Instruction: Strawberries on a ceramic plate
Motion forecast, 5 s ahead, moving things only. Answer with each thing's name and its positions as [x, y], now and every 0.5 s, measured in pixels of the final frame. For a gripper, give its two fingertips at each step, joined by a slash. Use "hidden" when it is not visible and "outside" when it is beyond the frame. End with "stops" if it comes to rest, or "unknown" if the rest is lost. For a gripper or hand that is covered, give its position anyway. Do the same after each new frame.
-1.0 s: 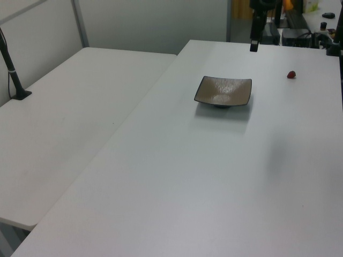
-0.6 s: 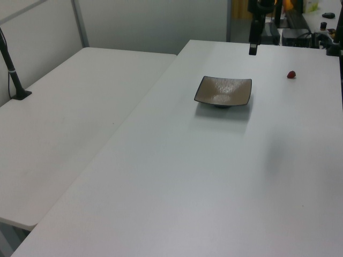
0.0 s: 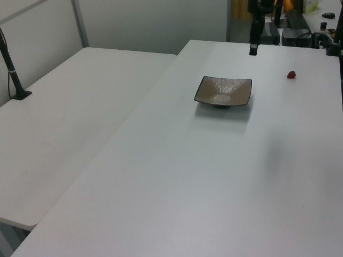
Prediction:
red strawberry: [292, 75] [292, 75] [292, 75] [292, 75] [292, 75] [292, 75] [292, 75] [291, 72] [291, 66] [279, 48] [256, 43]
gripper: [256, 45]/[253, 55] [256, 40]/[258, 50] [264, 30]/[270, 39] [276, 32]/[283, 39] [281, 52]/[285, 60] [286, 62]/[290, 71] [288, 68]/[295, 77] [292, 74]/[294, 77] [291, 66]/[294, 69] [279, 48]/[282, 51] [257, 43]/[259, 46]

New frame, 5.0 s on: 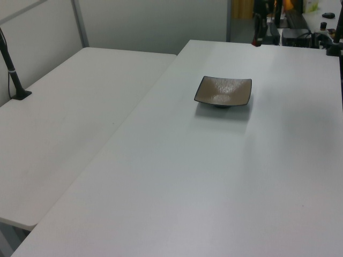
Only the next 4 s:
red strawberry: [256, 43] [237, 54] [222, 77] [219, 92] [217, 98] stops
gripper: [257, 43]/[258, 46] [238, 55]/[238, 58] [224, 77]/[224, 80] [220, 91]/[220, 95] [221, 84]/[219, 93] [240, 50]/[240, 58] [262, 29]/[260, 35] [262, 35]/[256, 43] [256, 40]/[252, 51]

